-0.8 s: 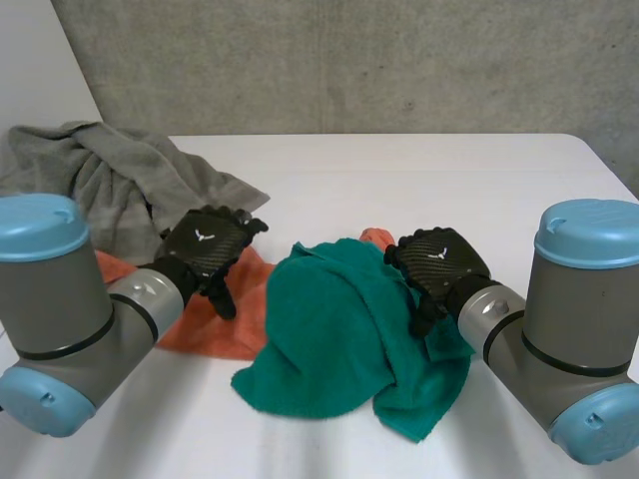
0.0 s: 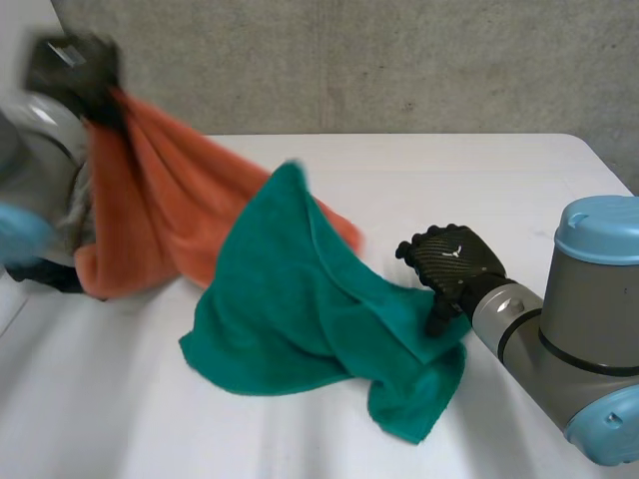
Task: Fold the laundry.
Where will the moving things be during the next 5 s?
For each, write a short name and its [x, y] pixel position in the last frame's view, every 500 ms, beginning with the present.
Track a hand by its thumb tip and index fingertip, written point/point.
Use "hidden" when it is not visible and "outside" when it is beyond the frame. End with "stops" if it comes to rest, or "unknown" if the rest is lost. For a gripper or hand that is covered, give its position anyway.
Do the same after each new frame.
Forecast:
orange towel: [190, 208] [126, 191] [109, 181] stops
green towel: [315, 313] [325, 326] [327, 328] [335, 187] [343, 258] [344, 288] [344, 292] [344, 296] [354, 286] [369, 279] [361, 40]
left robot hand: [122, 132]/[116, 100] [87, 137]/[88, 55] [195, 296]/[234, 221] [222, 156]/[247, 117] [254, 222]/[273, 185] [251, 277]/[270, 230] [238, 311]/[257, 254] [226, 345]/[243, 277] [199, 277]/[221, 237] [226, 208]/[250, 186] [234, 96]/[257, 52]
right robot hand: [432, 332]/[399, 252] [432, 342]/[397, 257] [439, 410]/[403, 312] [467, 210]/[448, 158] [465, 224]/[455, 191] [459, 246]/[445, 213] [454, 252]/[434, 217] [448, 258]/[423, 221] [519, 258]/[496, 231] [525, 230]/[507, 210] [545, 90]/[531, 56]

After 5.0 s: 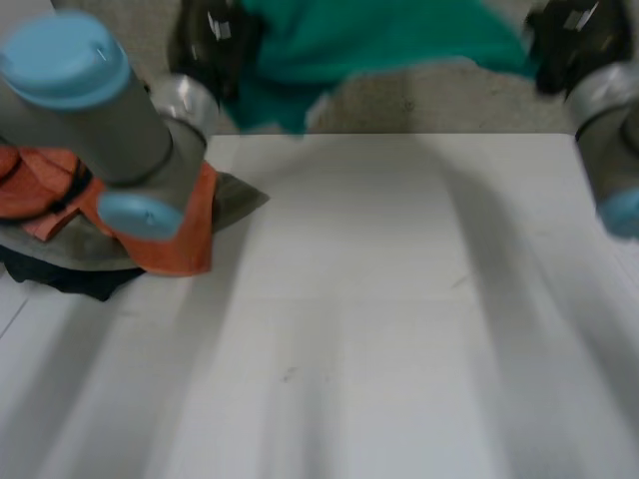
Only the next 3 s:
green towel: [361, 40] [365, 242] [360, 208] [354, 175] [368, 84] [379, 53] [379, 218]
left robot hand: [234, 96]/[257, 52] [235, 267]/[255, 230] [186, 193]/[206, 157] [138, 118]/[158, 84] outside outside [219, 250]/[236, 222]
right robot hand: [545, 90]/[531, 56] [512, 277]/[495, 251] [574, 217]/[558, 188] [636, 156]/[621, 124] outside outside [543, 259]/[524, 236]

